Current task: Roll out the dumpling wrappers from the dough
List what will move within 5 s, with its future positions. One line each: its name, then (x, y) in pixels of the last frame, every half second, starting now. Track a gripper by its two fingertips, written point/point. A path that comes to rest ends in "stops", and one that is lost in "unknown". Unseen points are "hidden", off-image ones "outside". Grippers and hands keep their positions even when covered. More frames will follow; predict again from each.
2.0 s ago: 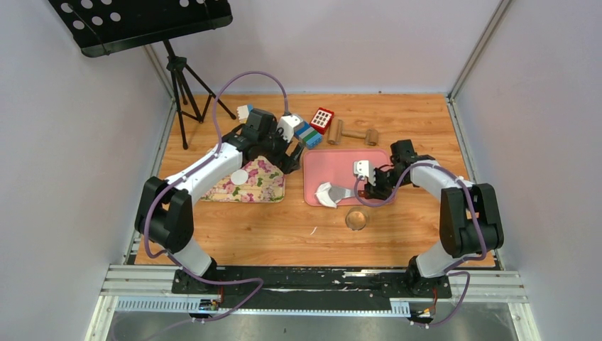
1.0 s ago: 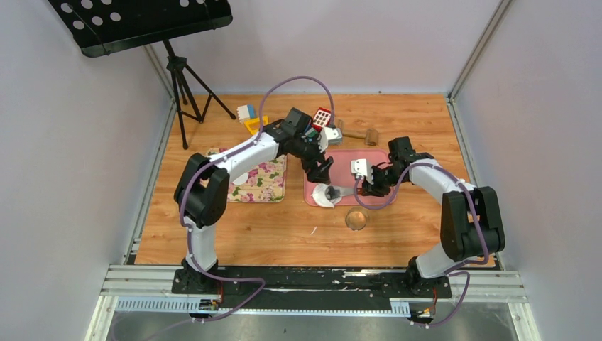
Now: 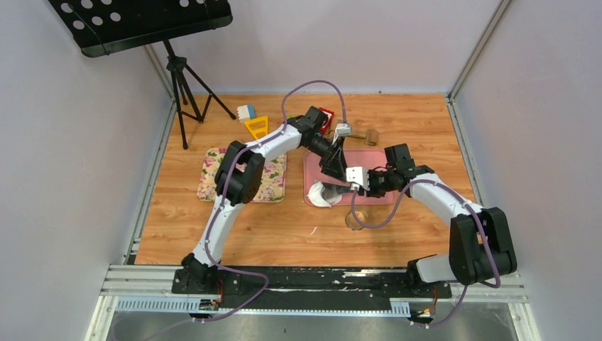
metal scraper with wooden handle: (350, 189) (350, 188) (349, 188) (345, 190) (342, 191) (342, 191) (342, 191) (342, 191) (341, 192) (340, 193) (339, 198)
large crescent dough scrap: (317, 196) (316, 196) (315, 195) (314, 198) (313, 202) (313, 203) (313, 202) (313, 202) (313, 203) (313, 206) (303, 217)
robot's left gripper: (348, 173)/(347, 181) (349, 178)/(349, 180) (347, 181)/(347, 183) (340, 190)/(340, 191) (338, 191)/(338, 191) (338, 191)/(338, 191) (338, 191)/(338, 191) (338, 191)/(338, 191) (337, 190)/(337, 190) (339, 180)/(338, 183) (325, 143)/(327, 152)
robot's right gripper: (358, 192)/(357, 186) (357, 190)/(357, 184) (357, 189)/(357, 183) (355, 191)/(355, 185) (354, 191)/(354, 185) (358, 167)/(362, 150) (363, 189)/(364, 177) (362, 195)/(363, 186) (362, 195)/(362, 193) (362, 198)/(362, 196) (365, 202)/(365, 200)

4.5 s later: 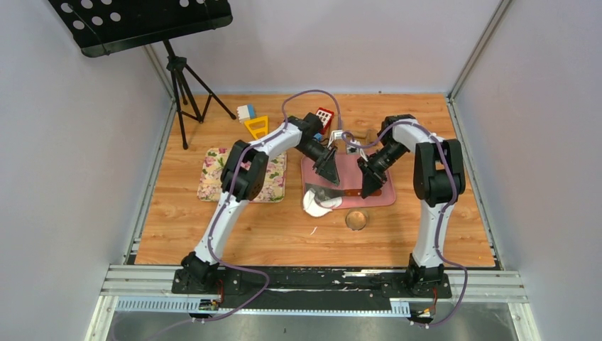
metal scraper with wooden handle: (340, 193) (339, 198) (337, 203) (348, 199) (364, 191) (368, 190) (363, 191) (356, 192) (358, 192) (362, 190) (364, 184)
large crescent dough scrap: (313, 205) (304, 217) (295, 228) stops
small dough sliver: (338, 203) (337, 203) (336, 204) (337, 205) (338, 206) (334, 201) (329, 196) (328, 195) (330, 193) (333, 190) (334, 187)
robot's left gripper: (338, 182)/(338, 184) (326, 143)/(328, 152) (300, 165)/(310, 175) (293, 169)/(306, 181) (297, 163)/(311, 179) (294, 148)/(311, 162) (295, 134)/(313, 148) stops
robot's right gripper: (363, 197)/(362, 196) (365, 201)/(364, 200) (363, 211)/(363, 209) (376, 187)/(377, 184) (388, 196)/(389, 194) (393, 194)/(394, 191) (392, 199)/(393, 196) (380, 197)/(380, 194) (381, 199)/(381, 196) (385, 198)/(386, 195) (390, 193)/(391, 190)

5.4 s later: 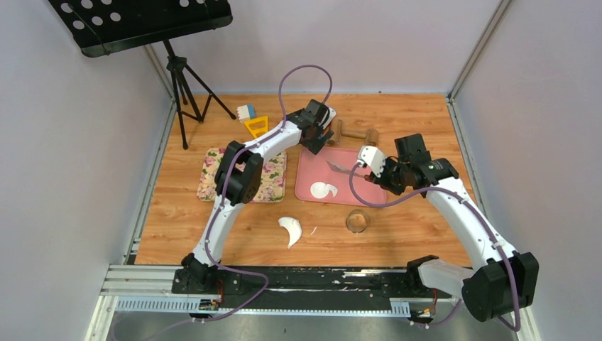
metal scraper with wooden handle: (360, 175) (358, 188) (359, 189) (360, 188) (357, 187) (355, 186) (357, 186) (360, 183) (364, 174) (369, 167) (376, 186)
robot's right gripper: (382, 186)/(384, 183) (378, 197)/(379, 194) (380, 199)/(381, 197) (383, 197)/(384, 194) (377, 197)/(378, 194) (375, 195)/(376, 192) (377, 195)/(378, 193) (381, 195)/(382, 193) (386, 197)/(387, 194) (387, 181)/(389, 179) (395, 202)/(396, 202)

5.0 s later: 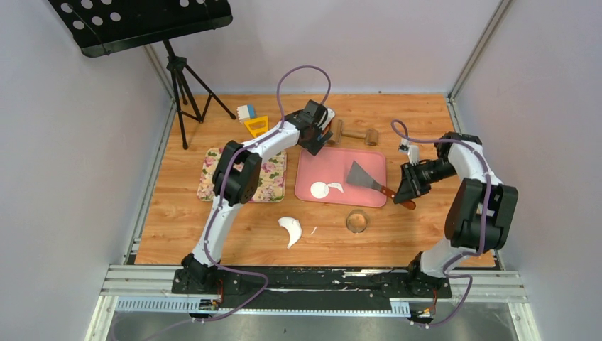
metal scraper with wooden handle: (376, 186) (376, 190) (372, 189) (366, 190) (363, 189) (362, 188) (359, 189) (359, 193) (360, 183) stops
robot's left gripper: (296, 136)/(313, 149) (295, 137)/(312, 151) (296, 138)/(313, 151) (304, 138)/(321, 154) (300, 145)/(316, 162) (290, 145)/(307, 162) (275, 142)/(293, 158) (273, 145)/(291, 161) stops
robot's right gripper: (395, 202)/(396, 201) (395, 205)/(396, 205) (391, 203)/(391, 204) (385, 204)/(386, 205) (382, 204)/(382, 205) (380, 204)/(381, 205) (379, 205)/(379, 206) (378, 208)/(378, 209) (380, 197)/(380, 197) (379, 201)/(379, 201) (379, 203)/(379, 203)

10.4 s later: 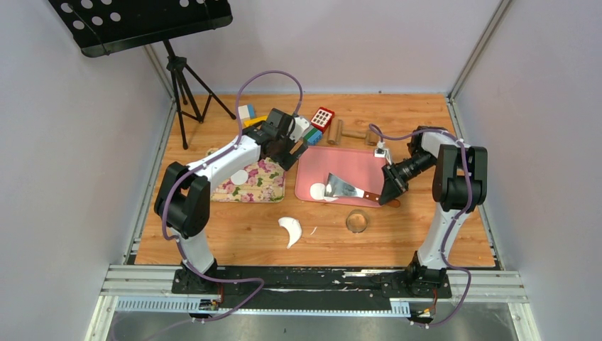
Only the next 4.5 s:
metal scraper with wooden handle: (359, 192) (358, 189) (363, 187) (372, 186) (368, 184) (358, 190) stops
robot's left gripper: (271, 147)/(289, 163) (271, 147)/(289, 163) (271, 147)/(289, 163) (271, 147)/(289, 163) (272, 147)/(290, 163) (272, 148)/(290, 163) (274, 153)/(291, 168) (281, 159)/(297, 175) stops
robot's right gripper: (380, 203)/(381, 203) (380, 200)/(381, 199) (384, 201)/(385, 200) (389, 201)/(391, 199) (390, 193)/(391, 191) (374, 201)/(375, 199) (378, 200)/(379, 198) (380, 196)/(381, 194) stops

